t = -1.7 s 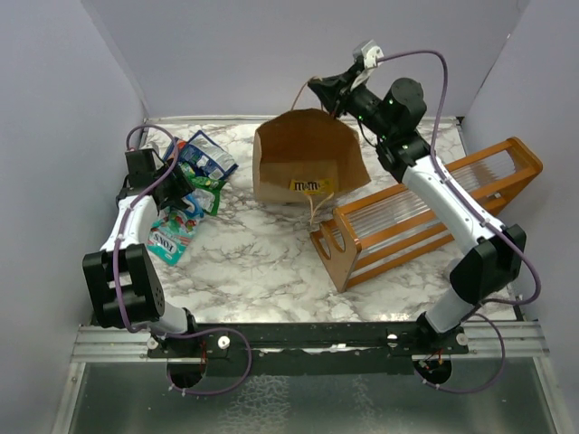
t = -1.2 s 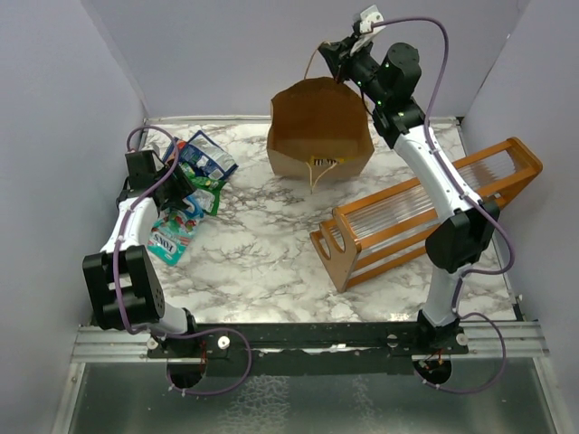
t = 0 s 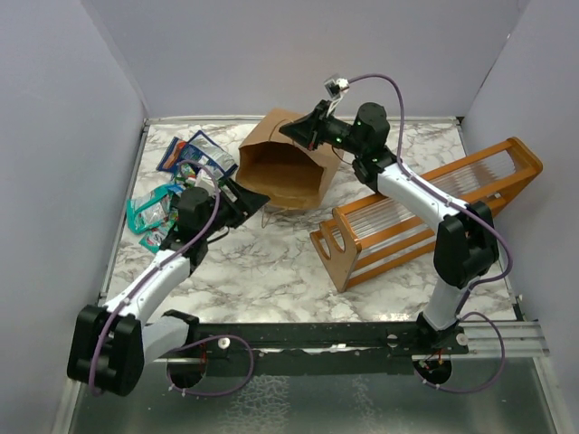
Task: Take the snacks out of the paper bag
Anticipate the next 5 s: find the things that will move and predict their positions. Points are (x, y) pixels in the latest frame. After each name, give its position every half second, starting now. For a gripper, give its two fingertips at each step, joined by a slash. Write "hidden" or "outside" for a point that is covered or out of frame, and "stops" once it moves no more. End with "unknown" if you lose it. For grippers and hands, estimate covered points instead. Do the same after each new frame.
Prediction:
brown paper bag: (289, 161) (289, 164) (294, 171) (297, 179) (292, 189) (286, 202) (283, 205) (282, 200) (281, 188) (284, 186) (289, 186)
robot's left gripper: (257, 207)/(268, 197) (292, 184)/(296, 180) (297, 185)/(301, 181) (303, 184)/(307, 180) (294, 196)/(298, 192) (303, 202)/(306, 197) (302, 212)/(306, 207) (285, 196)/(289, 190) (257, 174)/(260, 168) (255, 182)/(258, 176) (271, 191)/(276, 185)
robot's right gripper: (279, 129)/(280, 128) (276, 133)/(276, 133) (275, 131)/(276, 131) (276, 132)/(276, 132) (269, 155)/(269, 154) (268, 182)/(267, 181) (276, 165)/(276, 164) (259, 172)/(259, 171) (255, 177)/(254, 176) (275, 183)/(275, 182) (283, 161)/(284, 160)

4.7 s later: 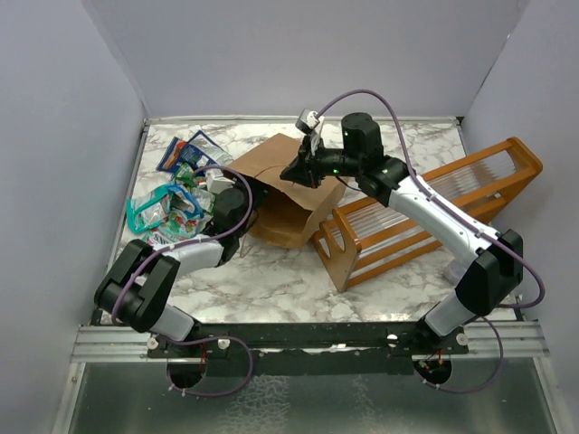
brown paper bag: (289, 190) (289, 184) (287, 188) (288, 190) (289, 192) (289, 191) (289, 189) (284, 189) (277, 174) (280, 181) (288, 169)
yellow M&M's packet: hidden hidden hidden hidden hidden hidden hidden hidden hidden (302, 179) (267, 166)
robot's left gripper: (266, 178)/(270, 172) (272, 193)/(278, 187) (303, 201)/(306, 198) (315, 198)/(319, 192) (311, 191)/(319, 174) (314, 181)/(320, 168) (309, 169)/(312, 162) (303, 171)/(305, 167) (304, 163)/(305, 159) (301, 176)/(304, 173) (279, 177)/(282, 175)
robot's right gripper: (281, 175)/(281, 174) (283, 152)/(284, 151) (277, 165)/(278, 164) (274, 168)/(274, 167) (273, 174)/(274, 173) (273, 176)/(273, 175) (273, 175)/(273, 175) (278, 165)/(278, 164) (277, 158)/(277, 157) (276, 133)/(277, 133) (276, 126)/(276, 125)

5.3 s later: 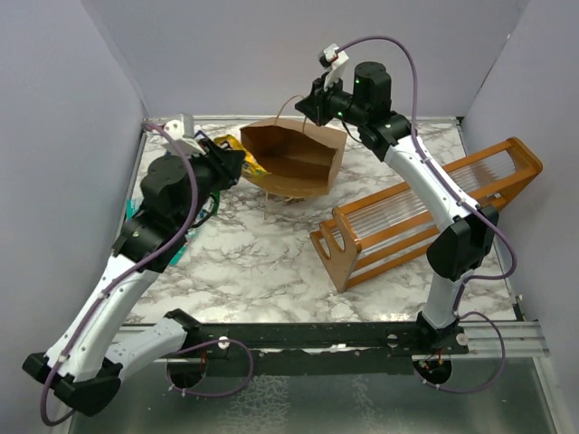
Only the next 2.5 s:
yellow M&M's packet: (241, 156) (207, 212) (198, 250) stops
robot's left gripper: (238, 153)/(243, 152) (181, 202)/(186, 200) (192, 244)/(196, 241) (183, 242)/(202, 226) (174, 211)/(198, 195) (162, 127)/(195, 117)
robot's right gripper: (294, 106)/(294, 105) (307, 96)/(308, 95) (289, 106)/(289, 105) (298, 81)/(298, 81) (317, 99)/(321, 101) (329, 86)/(350, 85)

